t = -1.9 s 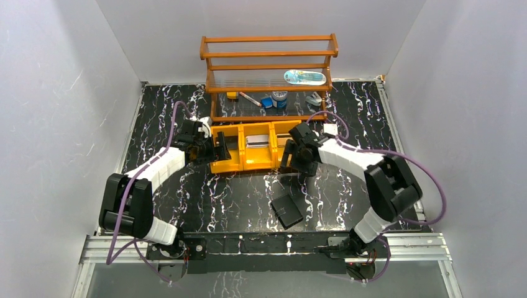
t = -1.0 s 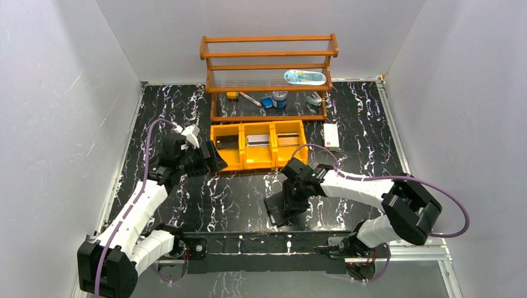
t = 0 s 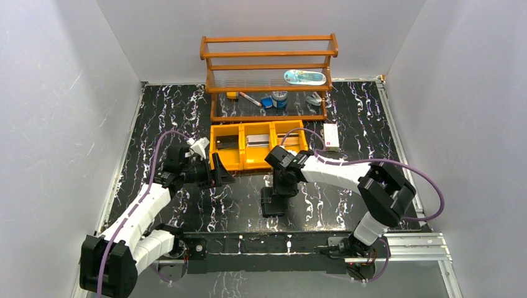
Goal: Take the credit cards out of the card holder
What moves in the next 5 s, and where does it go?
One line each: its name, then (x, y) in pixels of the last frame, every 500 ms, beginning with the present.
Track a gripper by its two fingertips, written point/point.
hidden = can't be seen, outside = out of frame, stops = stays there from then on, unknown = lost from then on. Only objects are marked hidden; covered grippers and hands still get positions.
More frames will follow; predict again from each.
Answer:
black card holder: (273, 202) (273, 202) (271, 201) (270, 201) (256, 183) (251, 194) (265, 200) (268, 200) (266, 201) (263, 201) (262, 201)
robot's left gripper: (222, 184)/(235, 180) (240, 194)/(252, 191) (258, 207)/(267, 204) (265, 204)/(268, 203) (247, 187)/(251, 187) (246, 196)/(250, 198) (252, 197)/(270, 206) (227, 190)/(248, 192) (223, 189)/(245, 187) (219, 188)/(241, 183) (223, 192)/(241, 187)
robot's right gripper: (276, 197)/(284, 197) (277, 197)/(282, 199) (276, 196)/(280, 199) (274, 195)/(280, 199) (273, 190)/(285, 196) (285, 183)/(303, 193) (298, 182)/(315, 197) (285, 189)/(297, 199) (270, 195)/(280, 200) (264, 194)/(272, 195) (265, 192)/(275, 193)

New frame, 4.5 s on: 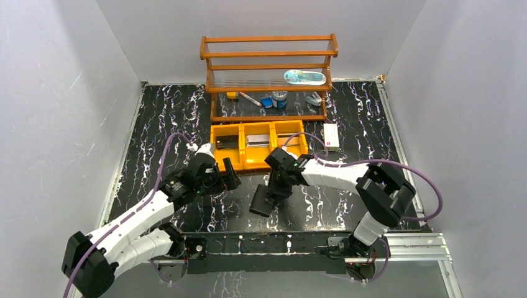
robot's left gripper: (218, 186)/(240, 181) (225, 191)/(243, 187) (218, 192)/(235, 186) (218, 192)/(234, 187) (220, 192)/(235, 188) (221, 192)/(236, 188) (223, 193)/(238, 189) (225, 193)/(239, 190) (240, 199)/(253, 197) (250, 207)/(258, 206) (251, 206)/(256, 206)
robot's right gripper: (267, 195)/(274, 197) (266, 190)/(277, 191) (257, 194)/(266, 195) (259, 195)/(266, 196) (260, 192)/(268, 192) (260, 197)/(268, 197) stops

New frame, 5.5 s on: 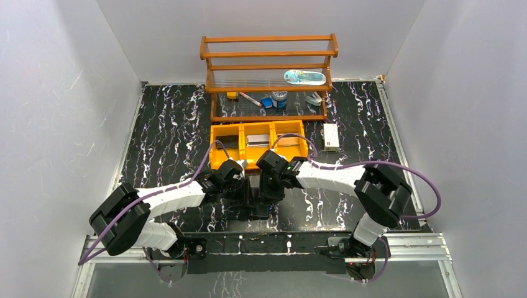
robot's left gripper: (251, 205)/(255, 205) (250, 205)/(254, 204) (249, 204)/(253, 203) (247, 204)/(251, 203) (248, 203)/(251, 203) (245, 204)/(249, 203) (243, 203)/(246, 203) (239, 204)/(245, 204) stops
robot's right gripper: (258, 200)/(266, 201) (262, 200)/(264, 200) (264, 199)/(265, 199) (273, 203)/(275, 204) (255, 199)/(262, 201) (258, 201)/(258, 201) (268, 210)/(269, 210) (266, 203)/(274, 203) (259, 201)/(267, 202) (261, 201)/(267, 201) (264, 201)/(264, 201)

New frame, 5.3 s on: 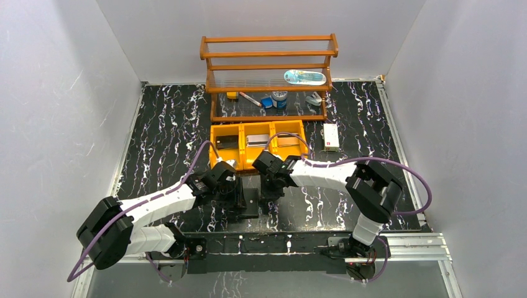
black card holder: (249, 203) (245, 202) (237, 200) (233, 200) (241, 202) stops
robot's left gripper: (236, 205)/(245, 205) (225, 196)/(242, 195) (213, 191)/(231, 188) (210, 192)/(229, 188) (224, 195)/(240, 193) (223, 200)/(241, 197) (233, 202)/(245, 201) (249, 204)/(257, 203) (249, 209)/(254, 209) (248, 208)/(253, 208) (225, 200)/(238, 200)
robot's right gripper: (263, 202)/(264, 202) (259, 195)/(259, 195) (245, 194)/(245, 194) (253, 197)/(254, 197) (269, 201)/(269, 201) (269, 201)/(269, 201) (270, 202)/(270, 202) (268, 201)/(270, 202) (261, 189)/(265, 190) (253, 195)/(255, 195) (256, 198)/(257, 198)

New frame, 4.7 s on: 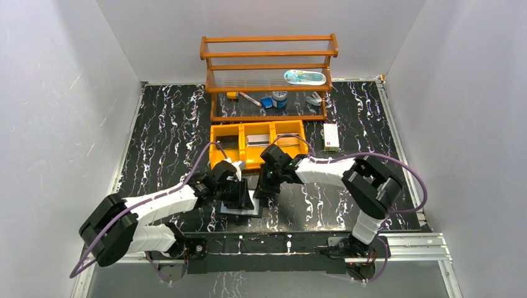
robot's left gripper: (248, 207)/(253, 207) (224, 200)/(238, 200) (225, 203)/(237, 203) (228, 203)/(241, 203) stops

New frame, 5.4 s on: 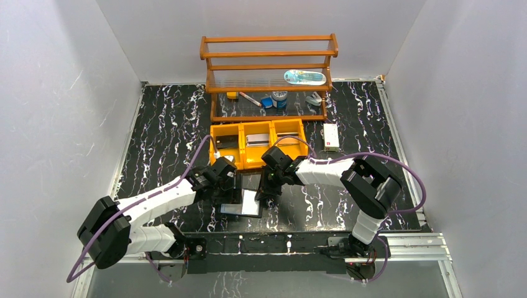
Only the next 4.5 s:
robot's left gripper: (225, 201)/(241, 201) (227, 202)/(242, 202) (237, 202)/(251, 202) (244, 202)/(257, 202) (249, 203)/(261, 201) (249, 207)/(260, 205) (245, 203)/(257, 202) (233, 198)/(248, 197) (247, 201)/(259, 201) (207, 191)/(224, 185)
robot's right gripper: (256, 198)/(257, 198) (256, 198)/(257, 198) (256, 198)/(257, 199) (255, 198)/(257, 199) (254, 198)/(258, 200) (249, 196)/(256, 199) (250, 195)/(253, 197) (256, 196)/(260, 197) (265, 189)/(270, 191) (249, 188)/(260, 190)

